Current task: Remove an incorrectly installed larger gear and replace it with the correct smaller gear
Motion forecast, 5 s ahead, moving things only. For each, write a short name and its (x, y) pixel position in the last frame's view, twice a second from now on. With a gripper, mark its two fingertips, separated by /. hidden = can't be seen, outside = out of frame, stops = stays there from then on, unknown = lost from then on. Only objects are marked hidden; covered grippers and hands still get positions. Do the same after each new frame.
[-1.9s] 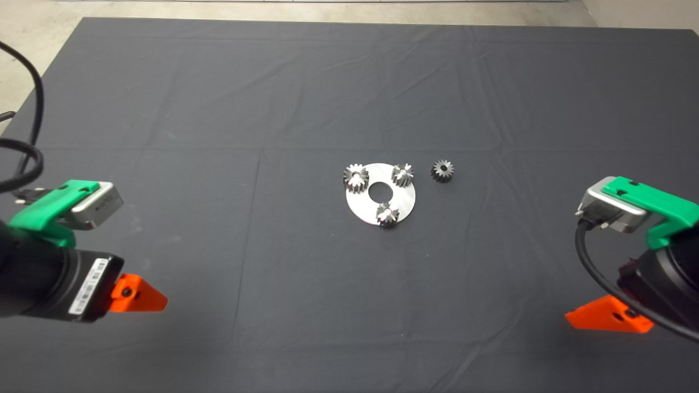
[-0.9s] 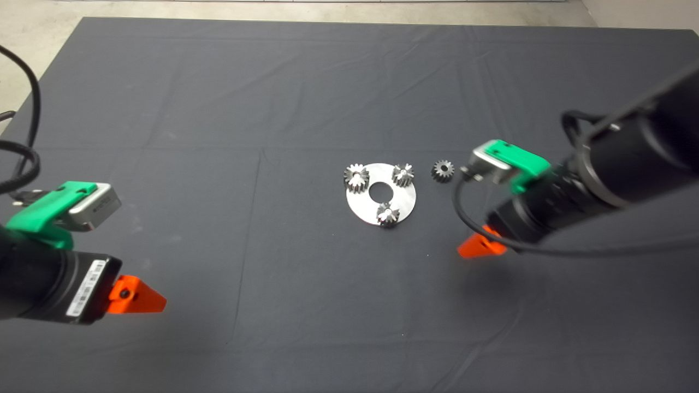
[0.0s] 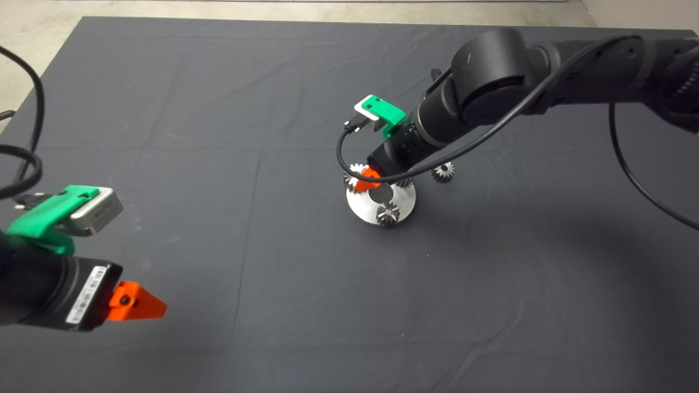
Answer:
robot's right gripper: (361, 185)/(394, 156) (353, 194)/(383, 165) (349, 193)/(380, 165) (341, 188)/(372, 159) (339, 187)/(370, 161) (340, 193)/(371, 168) (339, 189)/(369, 166) (336, 189)/(362, 167) (343, 188)/(365, 166) (343, 188)/(362, 168) (344, 191)/(360, 173)

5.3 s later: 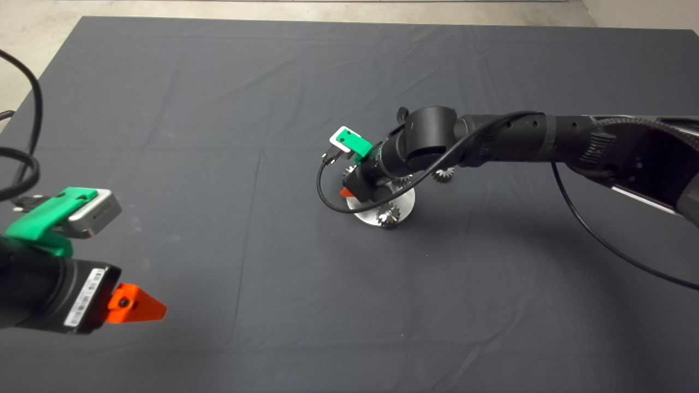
large silver gear: (356, 178) (356, 178) (356, 178) (356, 178) (356, 174) (387, 171) (423, 170) (456, 190) (463, 213) (469, 217) (471, 218)
robot's right gripper: (344, 191)/(360, 173) (346, 189)/(360, 173) (347, 187)/(360, 173) (347, 186)/(360, 172) (348, 183)/(361, 169) (350, 174)/(363, 159) (418, 177)/(432, 163) (454, 197)/(470, 183) (455, 219)/(471, 205) (463, 222)/(480, 209) (461, 225)/(478, 213)

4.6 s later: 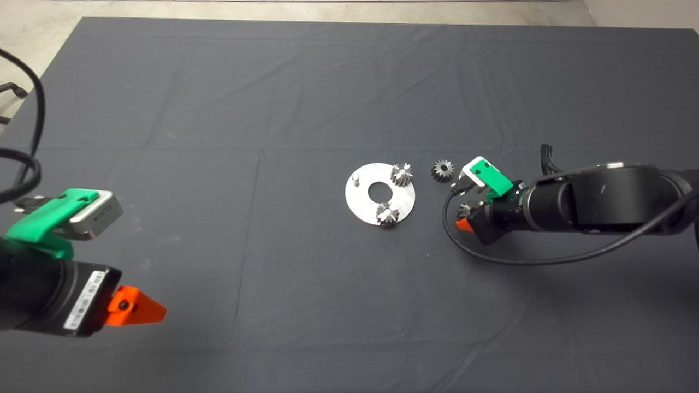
robot's right gripper: (462, 220)/(479, 207) (462, 225)/(479, 213) (463, 223)/(481, 211) (461, 219)/(481, 206) (464, 205)/(489, 188) (461, 176)/(494, 162) (451, 165)/(489, 156) (445, 163)/(484, 155) (433, 163)/(473, 155) (428, 171)/(467, 165) (424, 169)/(459, 163)

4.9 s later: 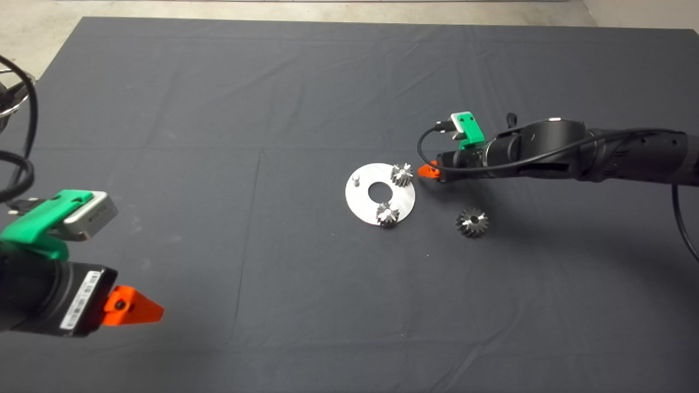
robot's right gripper: (424, 169)/(460, 163) (430, 166)/(462, 161) (432, 165)/(463, 159) (430, 166)/(461, 160) (431, 166)/(460, 161) (432, 167)/(460, 162) (434, 170)/(458, 165) (435, 171)/(456, 167) stops

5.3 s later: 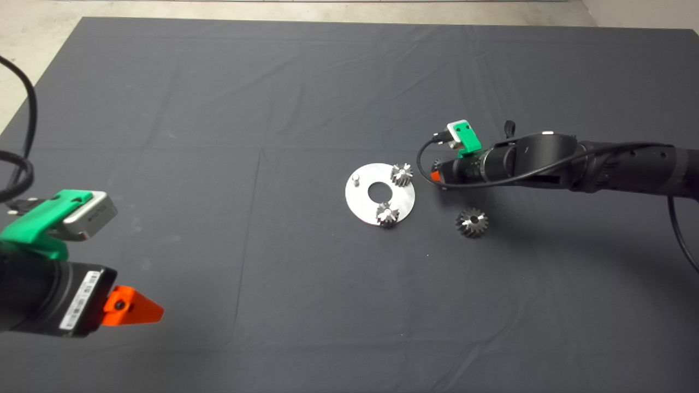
small silver gear: (442, 170) (443, 165) (439, 142) (411, 132) (379, 139) (353, 149) (354, 157) (352, 161) (348, 170) stops
robot's right gripper: (436, 173)/(451, 169) (437, 173)/(451, 169) (442, 139)/(457, 135) (398, 139)/(413, 134) (359, 150)/(374, 144) (348, 158)/(363, 150) (350, 167)/(364, 158) (345, 174)/(357, 164) (345, 180)/(357, 170) stops

